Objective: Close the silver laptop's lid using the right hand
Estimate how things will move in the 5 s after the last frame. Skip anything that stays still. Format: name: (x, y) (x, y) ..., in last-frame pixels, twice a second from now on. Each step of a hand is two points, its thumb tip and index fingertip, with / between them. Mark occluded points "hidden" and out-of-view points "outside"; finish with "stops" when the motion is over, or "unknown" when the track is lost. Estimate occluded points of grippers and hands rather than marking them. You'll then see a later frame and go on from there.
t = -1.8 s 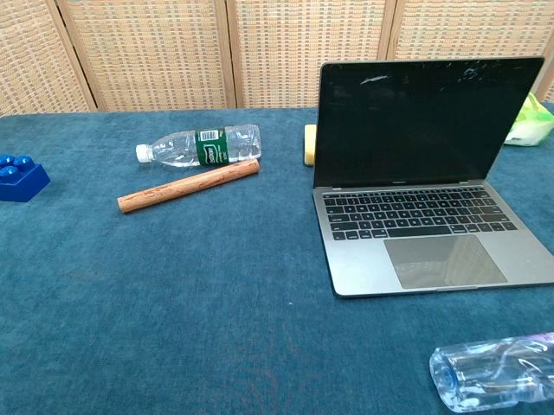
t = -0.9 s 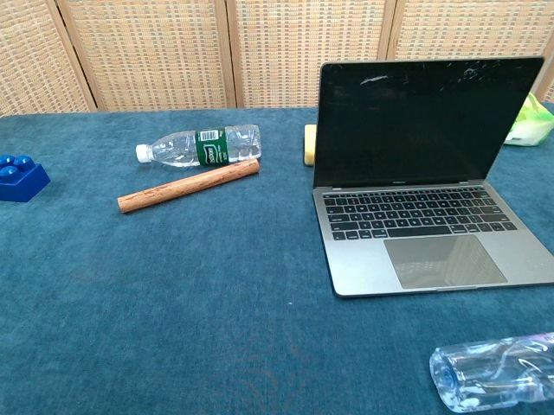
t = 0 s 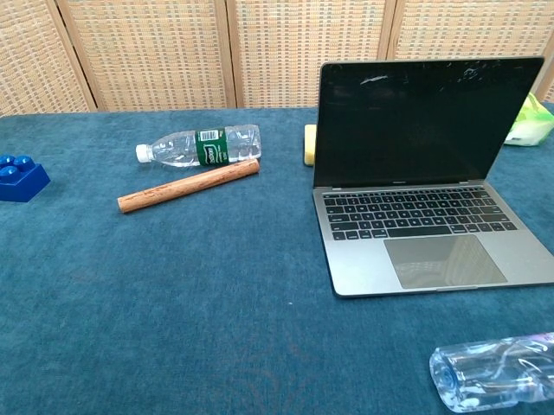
right robot hand: outside outside outside (504, 53)/(457, 18) (498, 74)/(455, 42) (499, 84)/(458, 54) (499, 90)/(459, 61) (507, 96)/(467, 67) (514, 94)/(471, 68) (515, 98)/(470, 73) (527, 105)/(479, 79)

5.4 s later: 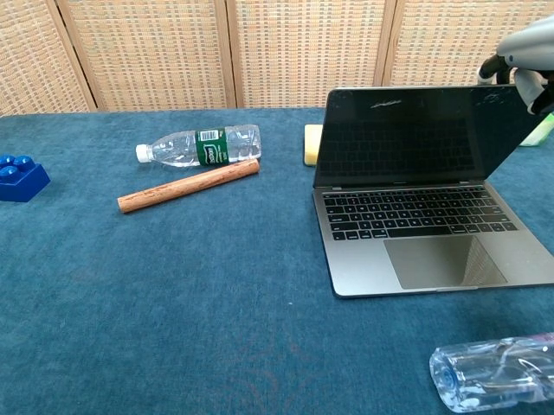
silver laptop: (434, 188) (435, 195) (437, 208) (438, 221) (435, 234) (436, 238) (437, 238) (436, 239) stops
right robot hand: (532, 112)/(483, 85) (551, 124)/(499, 98) (552, 151)/(507, 123) (552, 175)/(515, 146) (552, 199)/(515, 169) (552, 214)/(516, 184) (552, 233)/(516, 202) (552, 251)/(512, 220) (552, 259)/(510, 227) (552, 247)/(509, 217) (543, 170)/(499, 130)

